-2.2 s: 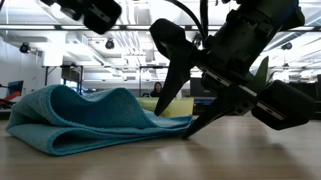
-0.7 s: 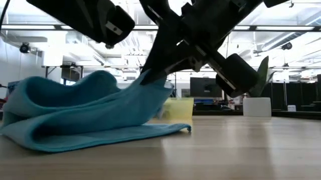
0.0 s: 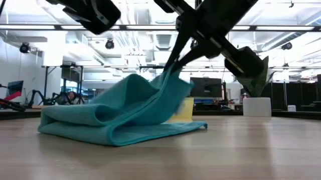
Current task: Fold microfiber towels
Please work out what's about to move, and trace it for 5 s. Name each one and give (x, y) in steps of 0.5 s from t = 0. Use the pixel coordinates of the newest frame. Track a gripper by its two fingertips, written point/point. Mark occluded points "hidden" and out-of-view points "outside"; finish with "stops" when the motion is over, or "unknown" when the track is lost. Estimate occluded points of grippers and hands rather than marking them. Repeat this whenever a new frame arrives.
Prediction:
blue microfiber towel: (125, 113) (127, 111) (132, 114) (139, 119) (140, 122) stops
robot's left gripper: (93, 17)/(86, 11) (87, 67)/(82, 64) (90, 126)/(84, 125) (88, 100)/(80, 97) (100, 77)/(93, 74) (105, 77)/(99, 74) (110, 47)/(107, 45) (94, 36)/(92, 35) (88, 24)/(86, 21) (77, 20)/(75, 17) (75, 16)/(72, 13)
robot's right gripper: (165, 75)/(165, 75) (163, 74)/(163, 74) (167, 81)/(168, 81) (188, 98)/(188, 98) (183, 96)/(201, 104) (199, 89)/(226, 98) (185, 89)/(209, 100) (148, 71)/(172, 88) (127, 121)/(176, 146) (79, 133)/(123, 164) (118, 135)/(169, 158)

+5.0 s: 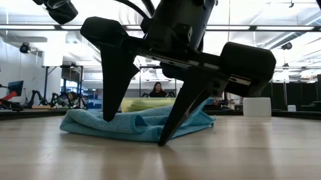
blue microfiber towel: (140, 123) (140, 121) (139, 120) (144, 114) (155, 88) (167, 50) (169, 69) (173, 77) (178, 78) (178, 83) (169, 93)
robot's left gripper: (75, 16)/(72, 13) (71, 16)/(69, 13) (74, 16)/(72, 13) (72, 17)/(70, 15) (87, 9)/(85, 8) (92, 2)/(91, 1) outside outside outside outside outside
robot's right gripper: (118, 135)/(169, 158) (126, 133)/(163, 154) (124, 142)/(150, 159) (132, 141)/(133, 142) (131, 36)/(131, 36) (155, 29)/(155, 29) (163, 48)/(163, 48) (170, 56)/(170, 56) (178, 47)/(178, 47) (170, 53)/(170, 53) (167, 74)/(167, 74)

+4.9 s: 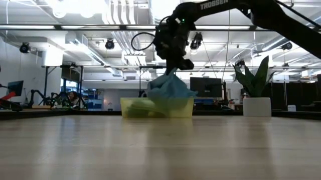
blue microfiber towel: (171, 93) (163, 94) (159, 97) (158, 101) stops
robot's left gripper: outside outside outside outside outside (121, 22)/(122, 20) (142, 69)/(147, 64) (139, 91)/(146, 89) (139, 97)/(146, 95) (142, 100)/(149, 97) (144, 98)/(148, 96)
robot's right gripper: (169, 74)/(169, 74) (158, 79)/(158, 79) (147, 85)/(148, 85) (138, 82)/(144, 85) (143, 73)/(150, 77) (163, 22)/(169, 27) (178, 14)/(183, 20) stops

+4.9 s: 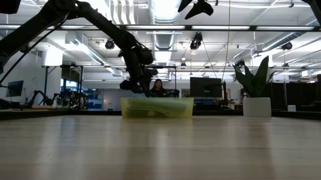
blue microfiber towel: (156, 103) (155, 101) (154, 98) (156, 99) (156, 100) (155, 100) (154, 99) (153, 98) (152, 96) stops
robot's left gripper: (142, 99)/(147, 97) (147, 93)/(147, 93) (142, 85)/(142, 85) (132, 99)/(132, 99) (136, 95)/(137, 95) (133, 96)/(137, 95) (137, 91)/(138, 90) (139, 84)/(139, 84) (143, 79)/(143, 79) (145, 75)/(145, 75) (144, 75)/(144, 75)
robot's right gripper: (178, 13)/(184, 19) (179, 14)/(185, 20) (179, 15)/(185, 20) (179, 15)/(185, 21) (171, 48)/(178, 52) (171, 86)/(179, 91) (168, 86)/(177, 92) (165, 82)/(169, 87) (155, 80)/(155, 84) (153, 84)/(153, 88) (162, 95)/(162, 96)

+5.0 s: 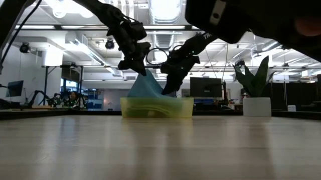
blue microfiber towel: (151, 94) (153, 96) (155, 98) (155, 100) (155, 100) (155, 100) (155, 101) (156, 102) (156, 103) (156, 103) (153, 104)
robot's left gripper: (144, 75)/(144, 75) (138, 82)/(138, 82) (131, 92)/(131, 92) (134, 91)/(134, 91) (135, 93)/(135, 93) (136, 89)/(137, 89) (131, 93)/(136, 91) (138, 95)/(143, 92) (135, 102)/(140, 100) (133, 91)/(138, 88) (132, 94)/(137, 91)
robot's right gripper: (162, 95)/(162, 96) (166, 94)/(166, 94) (164, 95)/(164, 95) (165, 94)/(165, 94) (168, 95)/(171, 97) (170, 85)/(175, 89) (162, 82)/(166, 86) (165, 97)/(169, 99) (163, 105)/(167, 106) (168, 87)/(172, 89) (169, 96)/(175, 98)

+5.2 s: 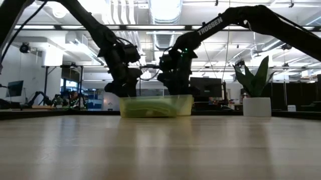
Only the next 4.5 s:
robot's left gripper: (129, 104)/(134, 102) (132, 88)/(137, 85) (123, 56)/(127, 53) (112, 28)/(112, 28) (101, 34)/(101, 34) (93, 66)/(93, 66) (92, 72)/(92, 72) (91, 84)/(91, 84) (105, 53)/(105, 53) (105, 53)/(105, 53)
robot's right gripper: (174, 105)/(179, 107) (169, 87)/(174, 89) (180, 57)/(185, 60) (205, 41)/(208, 44) (240, 42)/(240, 42) (252, 66)/(252, 66) (250, 68)/(250, 68) (248, 67)/(248, 67) (244, 32)/(244, 32) (242, 41)/(242, 41)

